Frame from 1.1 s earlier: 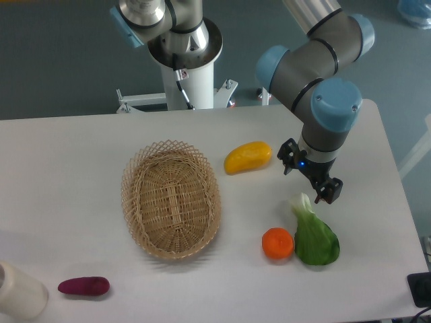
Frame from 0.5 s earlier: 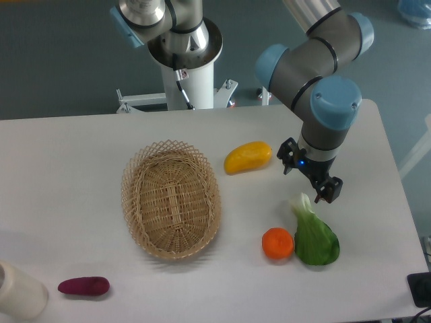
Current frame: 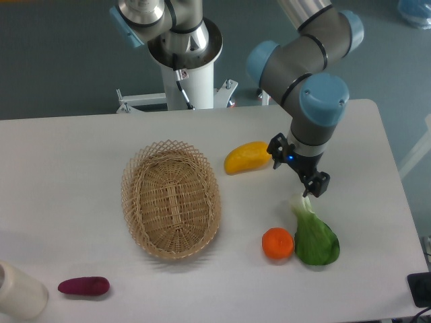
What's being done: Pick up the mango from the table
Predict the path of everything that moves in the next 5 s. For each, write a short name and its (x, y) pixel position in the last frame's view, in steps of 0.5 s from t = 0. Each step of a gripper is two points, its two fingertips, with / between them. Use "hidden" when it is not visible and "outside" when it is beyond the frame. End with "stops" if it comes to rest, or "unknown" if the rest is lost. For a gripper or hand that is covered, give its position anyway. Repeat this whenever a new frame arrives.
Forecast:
yellow mango: (248, 157) (248, 157) (248, 157) (248, 157) (248, 157) (248, 157) (248, 157) (251, 158) (266, 164) (277, 170) (284, 181)
gripper: (305, 191)/(278, 165) (279, 176)/(254, 152) (268, 164)/(246, 139) (256, 169)/(236, 142) (254, 165)/(235, 140) (252, 167)/(233, 143) (252, 169)/(233, 145) (249, 167)/(238, 152) (266, 174)/(253, 159) (278, 180)/(263, 164) (284, 192)/(267, 176)

